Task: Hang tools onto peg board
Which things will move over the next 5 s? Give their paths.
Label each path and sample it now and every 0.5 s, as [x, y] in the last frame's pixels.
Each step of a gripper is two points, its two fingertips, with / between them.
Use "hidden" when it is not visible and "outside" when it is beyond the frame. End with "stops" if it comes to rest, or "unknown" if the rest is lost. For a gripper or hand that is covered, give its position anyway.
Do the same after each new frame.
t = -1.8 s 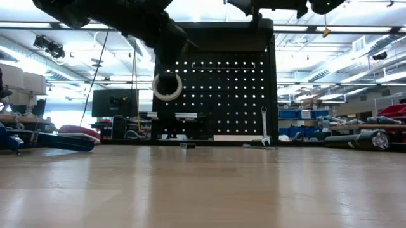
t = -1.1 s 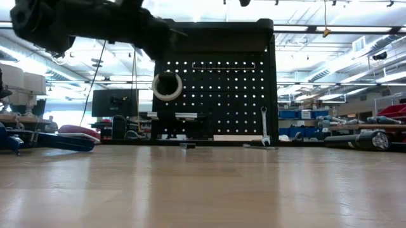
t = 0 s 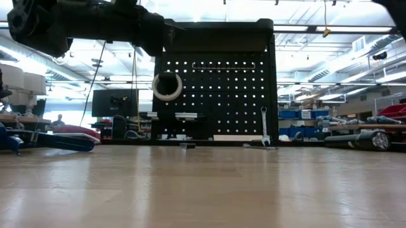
blue-handled screwdriver: hidden hidden [216, 2] [220, 3] [219, 11] [215, 11] [210, 8] [211, 5] [209, 2] hidden hidden
robot's left gripper: [177, 27]/[185, 31] [177, 28]/[185, 32] [176, 34]/[184, 39] [166, 24]/[175, 32] outside outside/[197, 11] [191, 0]/[197, 15] [191, 1]/[197, 15] outside [166, 5]/[176, 13] [164, 12]/[174, 18]
robot's right gripper: outside outside outside outside [250, 4]/[253, 8] [239, 0]/[242, 5] outside outside outside outside outside

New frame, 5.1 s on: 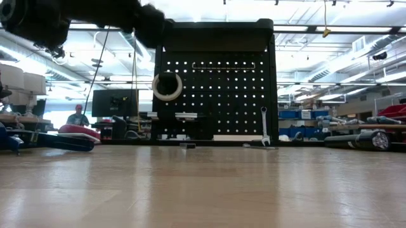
blue-handled screwdriver: hidden hidden [211, 3] hidden [199, 1] hidden hidden [202, 2] [205, 3] [209, 4] [213, 4]
robot's left gripper: [161, 19]/[172, 25] [160, 21]/[170, 27] [161, 20]/[171, 26] [160, 21]/[170, 27] outside outside outside outside outside/[181, 7] [162, 22]/[172, 29] [155, 30]/[165, 35]

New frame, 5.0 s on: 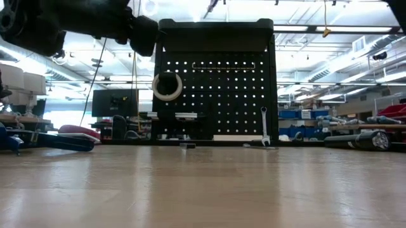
blue-handled screwdriver: [213, 4] [217, 10] [223, 15] [223, 19] [223, 21] hidden hidden hidden hidden hidden hidden
robot's left gripper: [155, 30]/[165, 35] [156, 27]/[166, 32] [156, 27]/[166, 32] [156, 27]/[166, 31] [156, 27]/[166, 31] [156, 27]/[166, 32] [156, 27]/[166, 32] [154, 24]/[164, 29] [153, 23]/[163, 28] [152, 31]/[162, 35] [159, 43]/[168, 49]
robot's right gripper: outside [217, 3]/[223, 3] [222, 12]/[228, 12] [220, 15]/[226, 16] [218, 18]/[224, 19] [216, 17]/[225, 18] [214, 4]/[223, 6] outside outside [284, 48]/[295, 45] [250, 85]/[259, 85]

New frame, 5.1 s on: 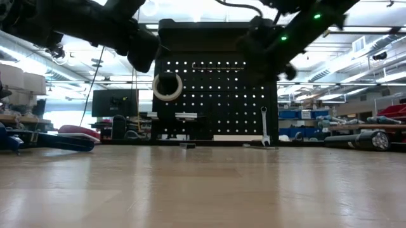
robot's left gripper: [161, 46]/[169, 53] [160, 55]/[169, 61] [160, 53]/[169, 59] [159, 61]/[167, 67] [164, 61]/[172, 65] [164, 61]/[172, 65] [182, 70]/[185, 73] [186, 77]/[188, 83] [189, 70]/[192, 75] [184, 83]/[185, 89] [187, 102]/[183, 107]
robot's right gripper: [236, 82]/[244, 84] [201, 101]/[210, 102] [208, 121]/[219, 123] [249, 131]/[260, 130] [263, 145]/[273, 146] [270, 150]/[275, 150] [273, 147]/[273, 147] [269, 109]/[269, 109] [249, 127]/[254, 127] [237, 146]/[242, 146] [236, 117]/[239, 118]

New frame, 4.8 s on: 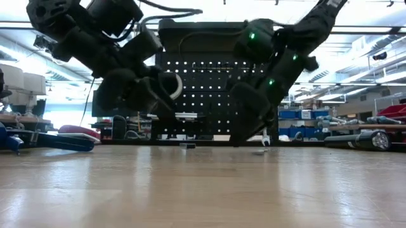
large silver combination wrench: [261, 152] [263, 151] [260, 151] [256, 151] [252, 151] [253, 150] [254, 150] [254, 138] [252, 112] [249, 99] [244, 99]
robot's left gripper: [178, 108]/[173, 114] [207, 111]/[208, 116] [214, 122]/[221, 127] [217, 125]/[223, 128] [221, 134]/[229, 138] [232, 149]/[243, 154] [237, 158]/[240, 159] [236, 129]/[237, 129] [229, 100]/[229, 100] [223, 92]/[223, 92] [212, 88]/[212, 88]
robot's right gripper: [229, 138]/[233, 139] [285, 123]/[286, 123] [270, 148]/[272, 148] [253, 129]/[253, 128] [264, 114]/[264, 113] [263, 117]/[263, 116] [265, 117]/[265, 116] [275, 89]/[275, 90] [281, 78]/[280, 79] [281, 74]/[280, 75] [296, 82]/[289, 84]

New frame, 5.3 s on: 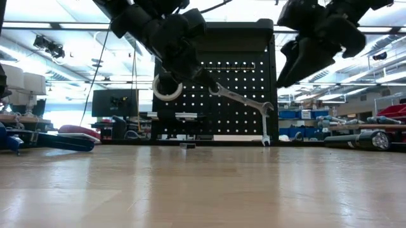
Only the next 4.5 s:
large silver combination wrench: [242, 99] [242, 96] [243, 93] [245, 93] [245, 89] [241, 70] [236, 51] [232, 38] [230, 48] [222, 51]
robot's left gripper: [212, 83]/[212, 83] [214, 79]/[214, 79] [214, 78]/[214, 78] [216, 81]/[215, 79] [202, 43]/[207, 43] [180, 47]/[186, 44] [187, 24]/[188, 14] [192, 35]/[200, 28] [209, 37]/[219, 29] [214, 41]/[223, 32]
robot's right gripper: [283, 81]/[277, 82] [274, 101]/[267, 100] [265, 114]/[263, 113] [263, 111]/[263, 111] [266, 109]/[266, 109] [233, 74]/[233, 74] outside/[255, 1] [232, 64]/[233, 64] [240, 79]/[241, 79] [231, 72]/[232, 71]

